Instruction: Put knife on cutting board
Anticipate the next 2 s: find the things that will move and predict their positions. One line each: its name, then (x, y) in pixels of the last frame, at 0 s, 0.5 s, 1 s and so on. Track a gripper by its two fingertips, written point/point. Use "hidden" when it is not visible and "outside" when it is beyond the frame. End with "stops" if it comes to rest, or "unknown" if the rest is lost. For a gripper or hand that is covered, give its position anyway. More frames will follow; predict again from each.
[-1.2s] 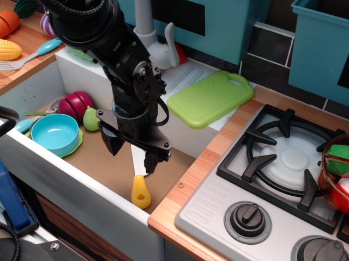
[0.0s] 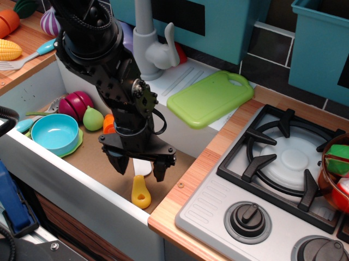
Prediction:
toy knife with yellow handle: (140, 171) (140, 171) (137, 170) (146, 165) (150, 139)
black robot gripper: (122, 174)/(160, 181) (125, 183)/(159, 187) (126, 190)/(146, 193) (130, 178)/(146, 185) (131, 146)/(145, 159)

